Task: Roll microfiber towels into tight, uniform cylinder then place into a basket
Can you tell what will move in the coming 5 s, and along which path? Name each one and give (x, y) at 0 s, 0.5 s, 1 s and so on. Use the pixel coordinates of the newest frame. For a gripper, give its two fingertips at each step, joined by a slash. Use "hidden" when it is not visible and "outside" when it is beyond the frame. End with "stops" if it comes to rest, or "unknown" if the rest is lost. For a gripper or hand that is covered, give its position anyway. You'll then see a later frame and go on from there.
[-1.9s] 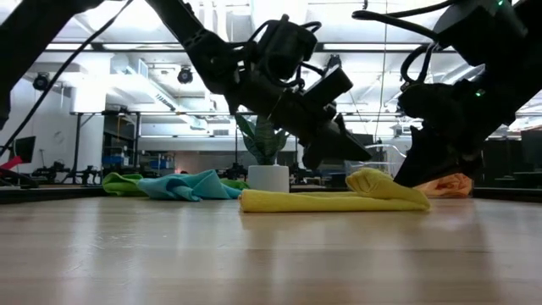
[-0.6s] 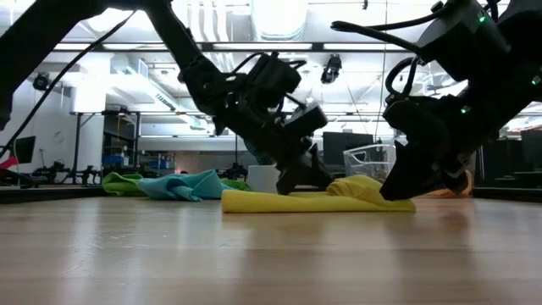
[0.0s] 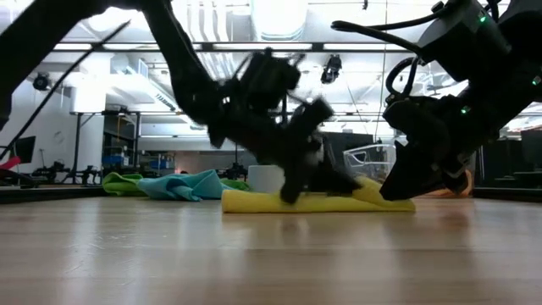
robot's left gripper: (363, 189)/(363, 189) (356, 197)/(356, 197) (342, 180)/(342, 180) (370, 169)/(370, 169) (398, 190)/(398, 190) (393, 202)/(393, 202) (383, 205)/(383, 205) (379, 204)/(379, 204) (364, 207)/(364, 207) (339, 168)/(339, 168) (320, 136)/(320, 136)

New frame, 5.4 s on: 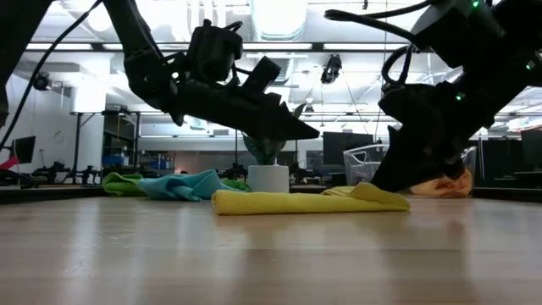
yellow microfiber towel: (317, 200) (317, 200) (316, 200) (315, 201) (315, 201) (316, 200) (361, 197) (398, 188) (394, 187) (389, 187) (385, 187)
robot's left gripper: (319, 134)/(319, 134) (321, 140)/(321, 140) (363, 179)/(363, 179) (361, 200)/(361, 200) (360, 204)/(360, 204) (356, 210)/(356, 210) (371, 187)/(371, 187) (425, 169)/(425, 169) (414, 183)/(414, 183) (413, 200)/(413, 200) (384, 168)/(384, 168)
robot's right gripper: (372, 189)/(379, 192) (388, 176)/(402, 181) (384, 193)/(399, 201) (382, 191)/(397, 200) (371, 195)/(386, 206) (374, 198)/(378, 202) (412, 194)/(413, 194) (433, 168)/(433, 168) (420, 169)/(420, 169) (414, 164)/(414, 164) (419, 163)/(419, 163)

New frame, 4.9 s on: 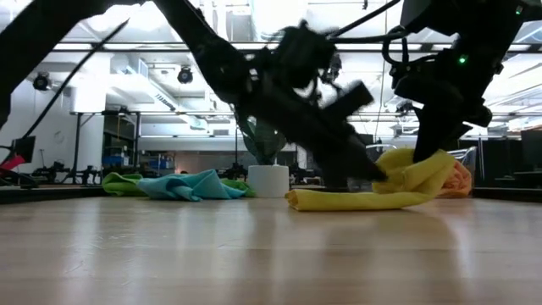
yellow microfiber towel: (385, 187) (386, 187) (386, 187) (386, 187) (384, 188) (379, 189) (378, 190) (371, 191) (361, 190) stops
robot's left gripper: (387, 179)/(387, 179) (381, 162)/(381, 162) (384, 169)/(384, 169) (384, 172)/(384, 172) (393, 184)/(393, 184) (393, 190)/(393, 190) (388, 191)/(388, 191) (368, 187)/(368, 187) (338, 176)/(338, 176) (297, 175)/(297, 175) (256, 197)/(256, 197)
robot's right gripper: (419, 163)/(419, 163) (421, 165)/(421, 165) (420, 166)/(420, 166) (419, 166)/(419, 166) (419, 166)/(419, 166) (403, 164)/(403, 164) (394, 180)/(395, 180) (392, 179)/(392, 179) (389, 178)/(389, 178) stops

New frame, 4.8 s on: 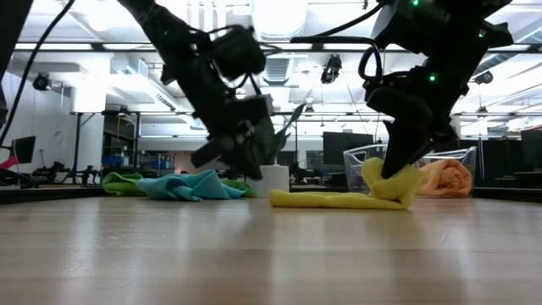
yellow microfiber towel: (359, 190) (359, 190) (360, 189) (361, 189) (350, 186) (349, 186) (348, 187) (347, 188) (347, 188) (349, 189) (353, 190)
robot's left gripper: (260, 179)/(260, 179) (264, 205)/(264, 205) (272, 207)/(272, 207) (281, 206)/(281, 206) (280, 206)/(280, 206) (264, 201)/(264, 201) (267, 177)/(267, 177) (338, 159)/(338, 159) (374, 170)/(374, 170) (377, 181)/(377, 181) (387, 193)/(387, 193)
robot's right gripper: (387, 177)/(387, 177) (387, 178)/(387, 178) (386, 178)/(386, 178) (384, 180)/(384, 180) (364, 171)/(365, 172) (368, 175)/(376, 177) (372, 177)/(377, 178) (374, 178)/(375, 178) (374, 178)/(375, 178) (375, 178)/(375, 178) (383, 182)/(383, 182)

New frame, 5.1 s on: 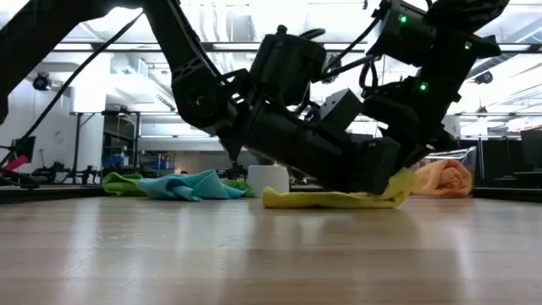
yellow microfiber towel: (353, 190) (346, 186) (343, 184) (347, 185) (349, 185) (347, 185) (343, 180) (348, 182) (356, 185) (357, 188) (346, 190)
robot's left gripper: (386, 190)/(386, 190) (376, 183)/(376, 183) (353, 129)/(353, 129) (374, 167)/(374, 167) (377, 185)/(377, 185) (372, 133)/(372, 133) (294, 161)/(294, 161) (310, 208)/(310, 208) (323, 199)/(323, 199) stops
robot's right gripper: (380, 178)/(381, 178) (372, 167)/(372, 167) (369, 166)/(370, 167) (368, 166)/(368, 166) (369, 166)/(369, 166) (367, 164)/(368, 164) (364, 162)/(364, 162) (364, 164)/(365, 164) (385, 165)/(386, 165) (391, 184)/(391, 184) (362, 182)/(363, 182)

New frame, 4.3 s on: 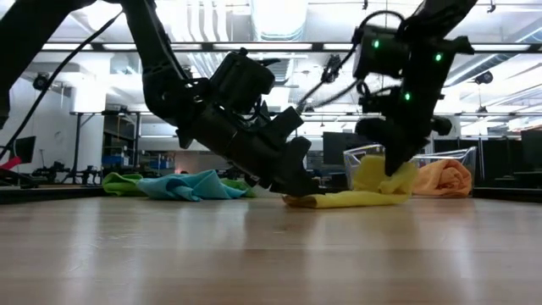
yellow microfiber towel: (361, 187) (350, 189) (340, 191) (331, 193) (330, 195) (325, 195) (321, 195) (319, 194) stops
robot's left gripper: (324, 197)/(324, 197) (322, 198)/(322, 198) (323, 197)/(323, 197) (317, 181)/(317, 181) (311, 140)/(311, 140) (331, 178)/(331, 178) (321, 199)/(321, 199) (322, 199)/(322, 199) (322, 198)/(322, 198) (314, 165)/(314, 165) (320, 180)/(320, 180)
robot's right gripper: (390, 174)/(390, 174) (372, 180)/(372, 180) (356, 191)/(357, 191) (347, 197)/(351, 194) (345, 200)/(350, 195) (341, 199)/(346, 195) (332, 166)/(339, 164) (344, 153)/(347, 154) (345, 187)/(345, 187) (347, 197)/(347, 197) (346, 195)/(346, 195)

